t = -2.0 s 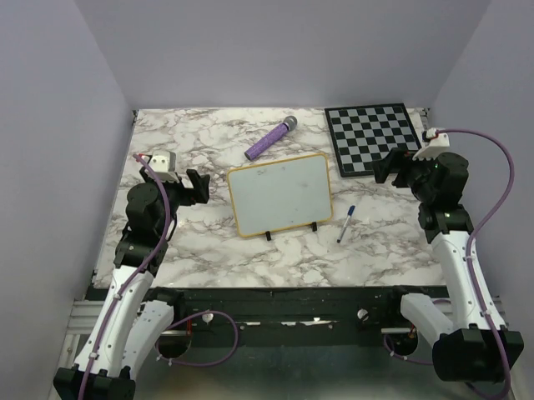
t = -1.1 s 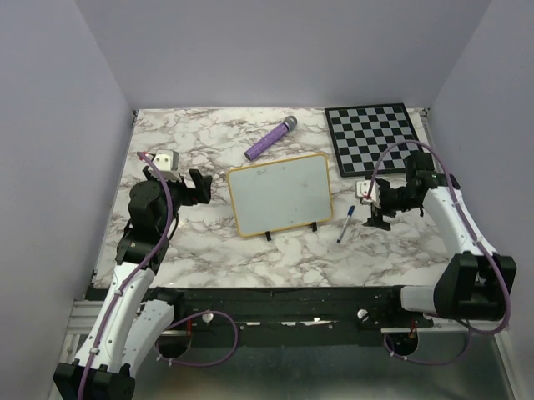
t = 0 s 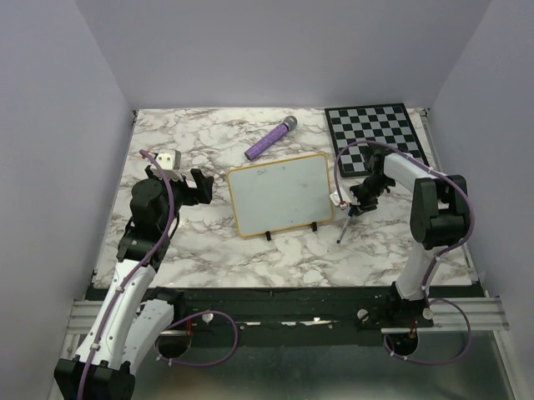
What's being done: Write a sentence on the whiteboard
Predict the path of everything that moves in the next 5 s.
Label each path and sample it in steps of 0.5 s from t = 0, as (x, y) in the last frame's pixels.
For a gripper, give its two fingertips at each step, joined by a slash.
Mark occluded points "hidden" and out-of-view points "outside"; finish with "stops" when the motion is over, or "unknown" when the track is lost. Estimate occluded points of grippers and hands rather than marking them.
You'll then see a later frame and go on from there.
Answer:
white marker pen: (345, 227) (341, 229) (345, 239) (330, 242) (311, 234) (302, 237) (300, 238) (299, 240) (299, 242) (299, 242) (293, 243)
blue marker cap: (351, 211) (353, 218) (359, 232) (345, 238) (327, 233) (319, 236) (317, 237) (316, 239) (316, 241) (316, 241) (308, 238)
robot's left gripper: (184, 173)/(212, 176) (185, 173)/(213, 177) (210, 175)/(234, 183) (264, 229)/(275, 227) (288, 243)/(297, 243) (295, 238)/(303, 238) (297, 241)/(306, 243) (296, 247)/(304, 249) (298, 248)/(304, 249) (302, 249)/(303, 249) (285, 252)/(286, 253)
robot's right gripper: (356, 216)/(350, 207) (358, 218)/(355, 214) (363, 227)/(363, 227) (350, 234)/(350, 234) (330, 230)/(330, 230) (321, 235)/(321, 235) (320, 236)/(320, 236) (320, 238)/(320, 238) (319, 240)/(319, 240) (319, 241)/(319, 241) (320, 253)/(312, 225)

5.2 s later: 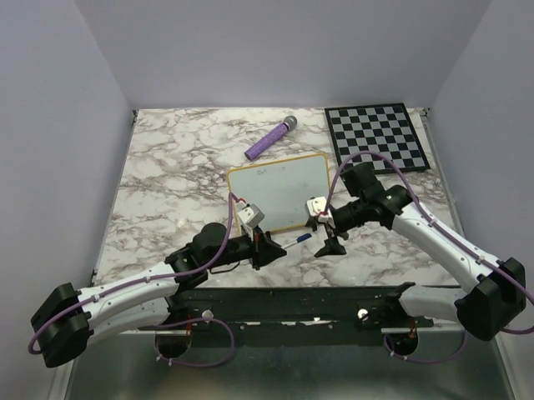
white marker pen: (291, 244) (292, 246) (293, 250) (293, 251) (293, 252) (291, 253) (277, 251) (250, 233) (241, 229) (231, 223) (230, 222)
blue marker cap: (305, 238) (306, 241) (307, 246) (307, 247) (307, 248) (310, 245) (321, 229) hidden hidden (360, 218) (360, 218)
robot's left gripper: (286, 250)/(286, 251) (288, 249)/(289, 251) (290, 252)/(291, 254) (293, 249)/(295, 253) (296, 255)/(297, 256) (294, 255)/(295, 256) (279, 258)/(280, 259) (249, 237)/(251, 237) (244, 235)/(246, 236) (233, 228)/(234, 228) (230, 227)/(232, 228)
robot's right gripper: (314, 255)/(306, 226) (306, 248)/(303, 239) (306, 247)/(306, 246) (305, 249)/(305, 248) (306, 249)/(306, 249) (306, 249)/(306, 248) (324, 228)/(324, 228) (354, 215)/(356, 213) (353, 213)/(361, 206) (328, 183)/(335, 165) (322, 186)/(329, 177)

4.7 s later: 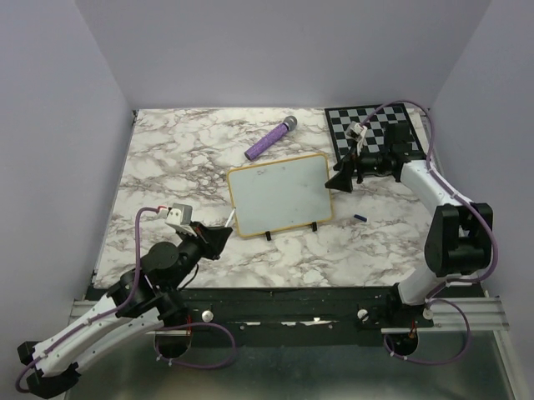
white marker pen: (228, 222) (231, 223) (233, 222) (234, 222) (234, 222) (232, 221) (231, 219) (233, 219) (238, 220) (246, 220) (254, 219)
yellow-framed whiteboard: (280, 195) (280, 195) (279, 195) (280, 190) (287, 176) (294, 171) (305, 200) (310, 198) (313, 183) (312, 191) (312, 199)
black wire whiteboard stand: (287, 207) (287, 207) (287, 207) (284, 206) (287, 205) (290, 202) (290, 202) (290, 201) (292, 195) stops
robot's left gripper: (229, 227)/(230, 228) (232, 228)/(234, 228) (235, 227)/(236, 227) (235, 227)/(236, 227) (235, 226)/(237, 227) (234, 225)/(235, 226) (232, 224)/(233, 225) (234, 225)/(235, 225) (238, 226)/(240, 226) (246, 227)/(247, 227) (255, 225)/(256, 225)
robot's right gripper: (326, 184)/(334, 169) (320, 184)/(325, 178) (313, 185)/(314, 184) (314, 183)/(314, 183) (321, 168)/(321, 168) (329, 160)/(329, 160) (339, 202)/(339, 202) (341, 192)/(341, 191) (346, 175)/(346, 175) (348, 179)/(348, 179) (344, 195)/(344, 195)

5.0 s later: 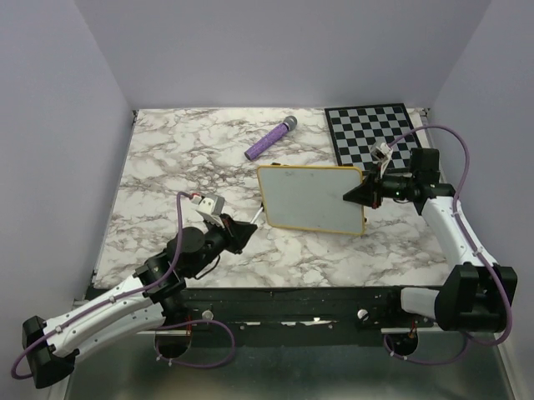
robot's left gripper: (255, 225)/(256, 225) (259, 220)/(261, 220) (256, 221)/(257, 221) (254, 219)/(256, 219) (257, 217)/(258, 217) stops

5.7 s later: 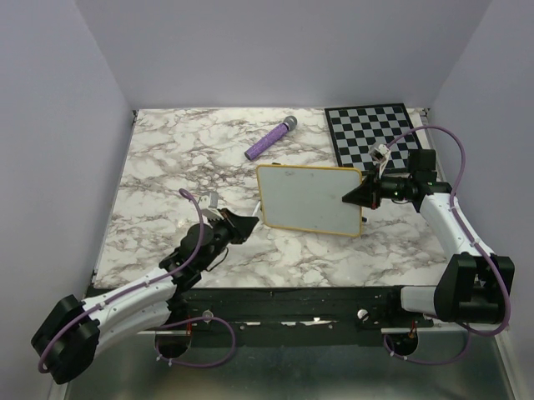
white marker pen: (254, 214) (257, 207) (259, 199) (259, 192) (259, 192) (260, 192) stops
robot's left gripper: (256, 217)/(257, 217) (258, 217)/(259, 217) (262, 201)/(264, 200) (261, 193)/(262, 193) (261, 194)/(263, 193) (263, 193)/(264, 193) (263, 195)/(264, 194) (263, 200)/(264, 200) (263, 206)/(264, 206) (264, 198)/(265, 198) (264, 197)/(265, 197)

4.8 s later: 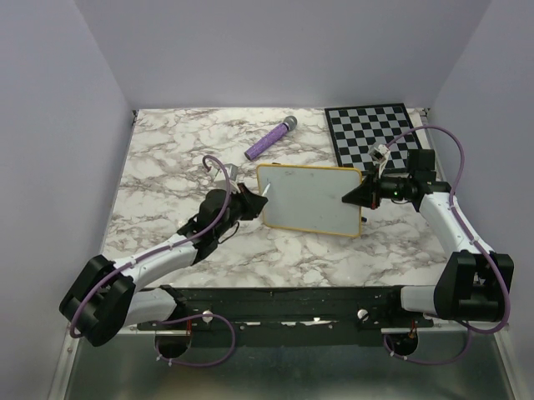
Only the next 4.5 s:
robot's left gripper: (265, 198)/(266, 197) (263, 196)/(264, 196) (262, 196)/(264, 196) (263, 196)/(264, 196) (264, 198)/(265, 198) (265, 203)/(267, 203) (267, 206)/(268, 206) (268, 203)/(269, 203) (271, 196)/(272, 196) (272, 190)/(273, 190)

